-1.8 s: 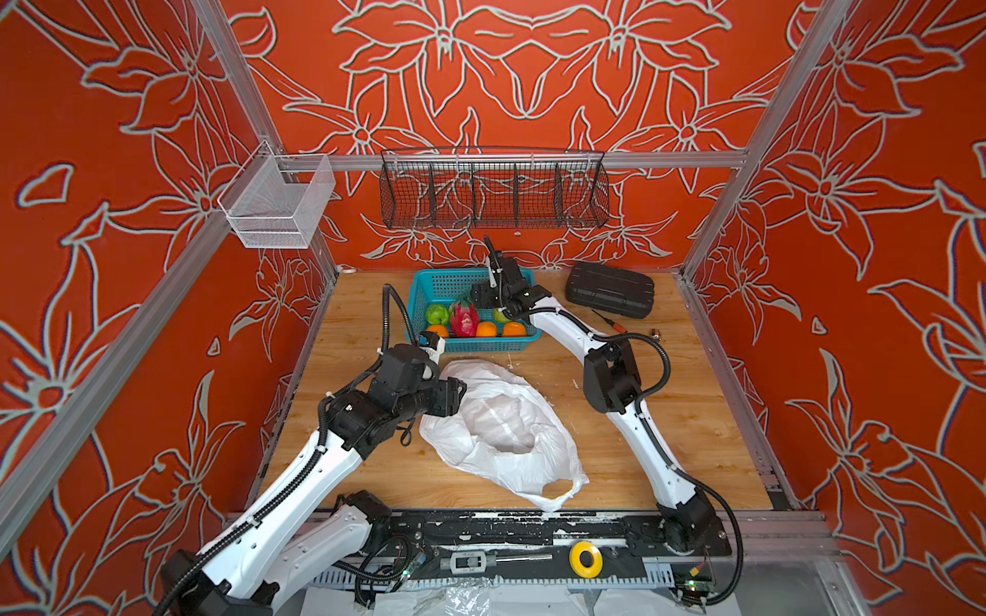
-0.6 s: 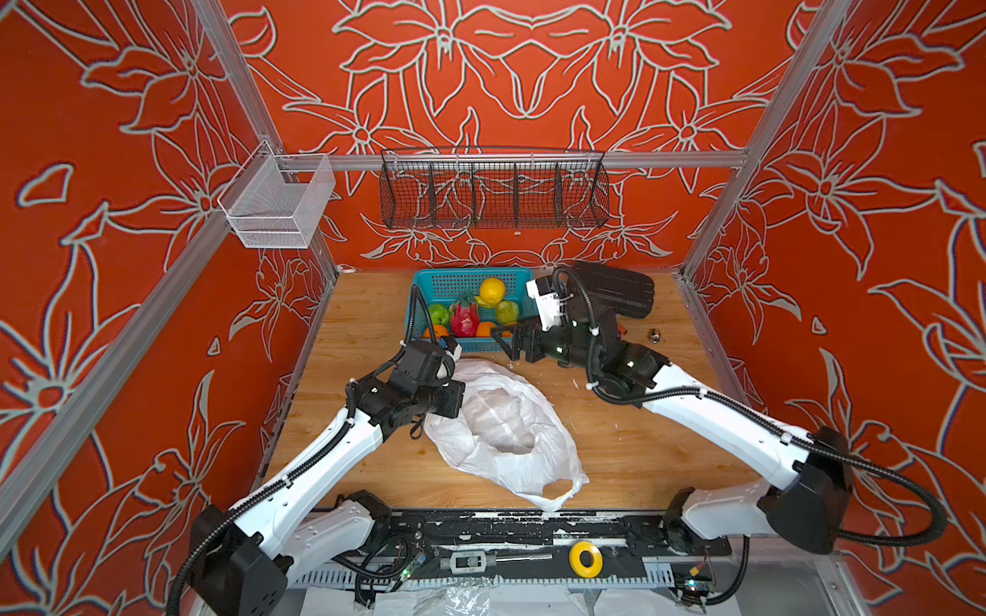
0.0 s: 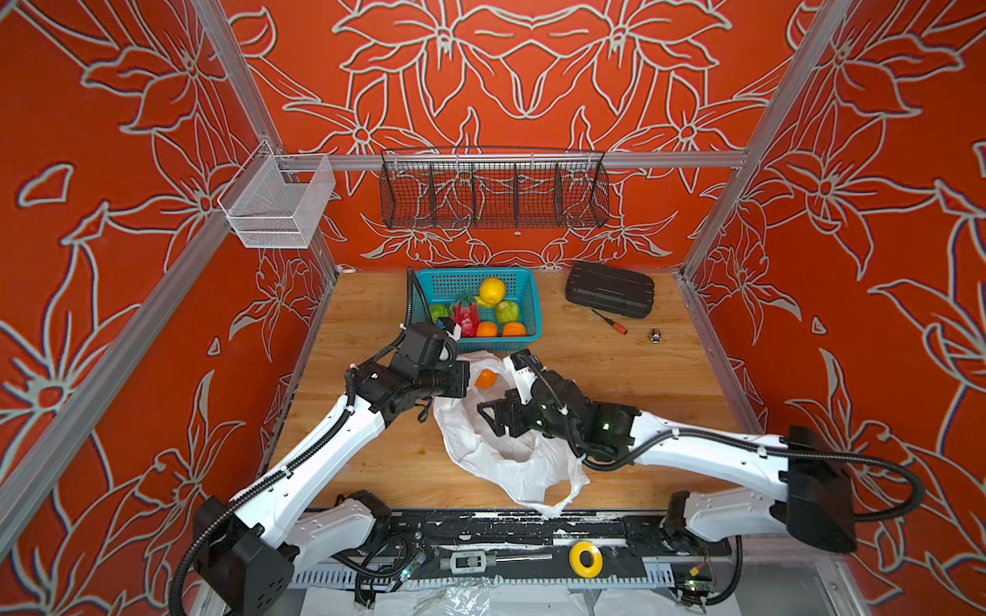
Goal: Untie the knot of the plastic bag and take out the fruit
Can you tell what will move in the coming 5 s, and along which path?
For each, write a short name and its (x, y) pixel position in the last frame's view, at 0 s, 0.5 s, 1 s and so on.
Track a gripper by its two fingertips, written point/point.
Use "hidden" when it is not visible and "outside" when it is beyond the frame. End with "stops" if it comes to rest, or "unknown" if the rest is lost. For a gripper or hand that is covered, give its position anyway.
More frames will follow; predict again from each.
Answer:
white plastic bag: (505, 431) (503, 429) (504, 408) (504, 397) (504, 397) (504, 399) (507, 399) (510, 396) stops
left gripper: (468, 374)/(467, 385) (468, 373)/(467, 384) (469, 377)/(467, 387) (438, 366)/(435, 382) (429, 366)/(429, 381) (438, 367)/(436, 378) (446, 363)/(443, 372) (451, 366)/(446, 376) (453, 369)/(449, 377) (459, 376)/(455, 384) (457, 382)/(454, 389)
right gripper: (478, 407)/(498, 434) (467, 397)/(475, 422) (472, 384)/(474, 403) (478, 381)/(480, 400) (479, 383)/(479, 404) (479, 386)/(480, 412) (478, 382)/(478, 406) (480, 374)/(488, 398) (491, 374)/(499, 400) (491, 374)/(495, 399) (481, 375)/(490, 400)

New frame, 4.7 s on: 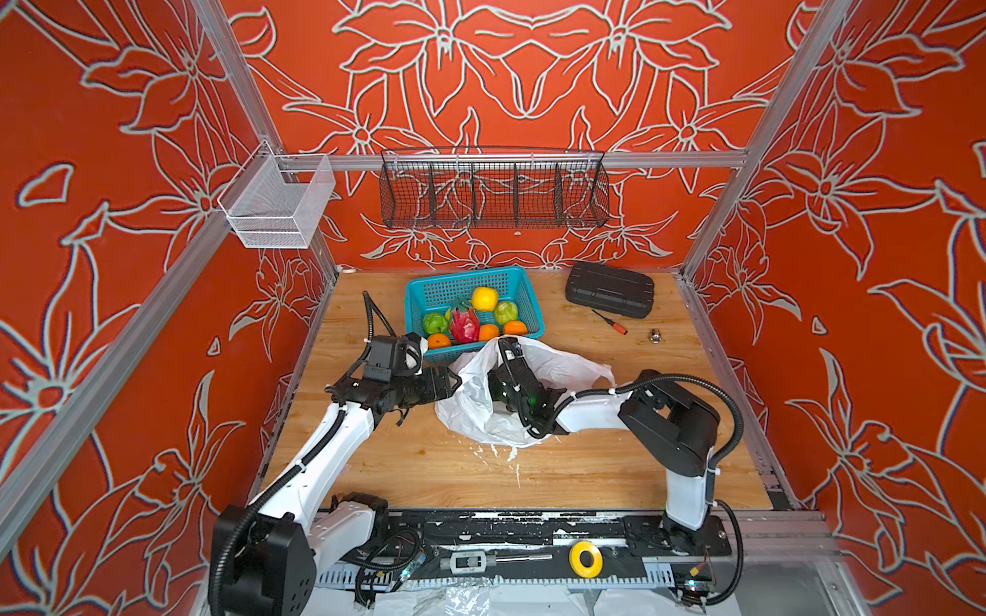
white plastic bag: (515, 391) (513, 393) (509, 393) (507, 395) (510, 396) (523, 398) (538, 400) stops
large orange fruit: hidden (488, 374) (489, 376) (499, 374) (507, 357) (497, 324) (484, 307) (461, 309) (425, 325) (429, 334) (437, 333)
left gripper: (461, 379)/(458, 387) (455, 383)/(452, 391) (451, 381)/(448, 391) (452, 372)/(449, 381) (464, 362)/(461, 373) (497, 385)/(494, 397) (511, 389)/(506, 406) (484, 381)/(479, 403) (437, 375)/(434, 399) stops
right gripper: (490, 374)/(493, 399) (477, 376)/(489, 400) (480, 379)/(495, 401) (491, 378)/(506, 400) (499, 361)/(514, 383) (488, 328)/(502, 346) (477, 307)/(487, 325) (457, 305)/(461, 324) (424, 316)/(422, 338) (428, 323)/(425, 345) (430, 322)/(430, 346)

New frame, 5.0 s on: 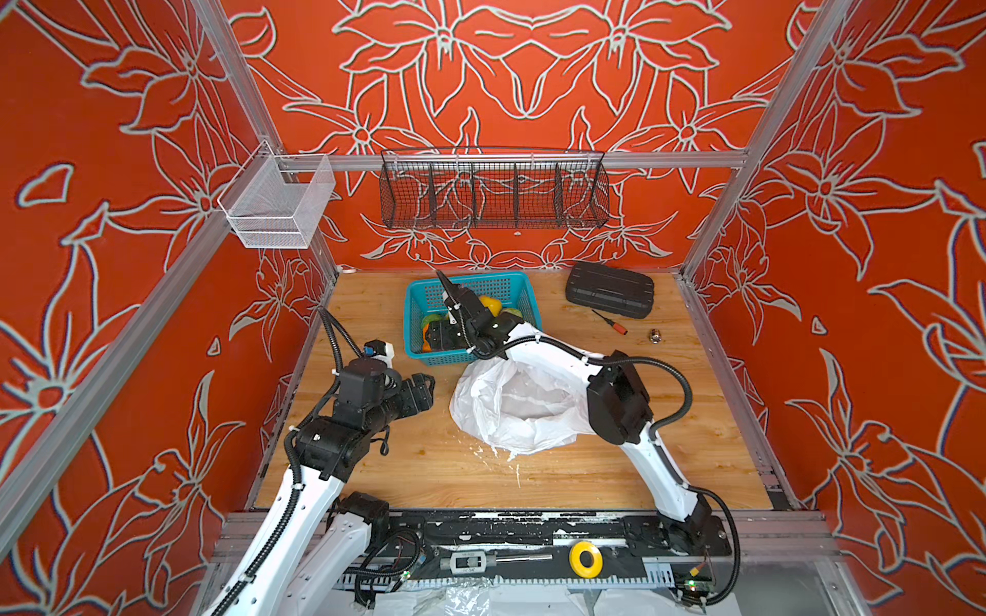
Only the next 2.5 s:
right gripper: (430, 322)/(430, 346) (494, 310)/(499, 335) (592, 326)/(591, 351) (632, 360)/(632, 384) (622, 365)/(626, 388) (622, 362)/(626, 385)

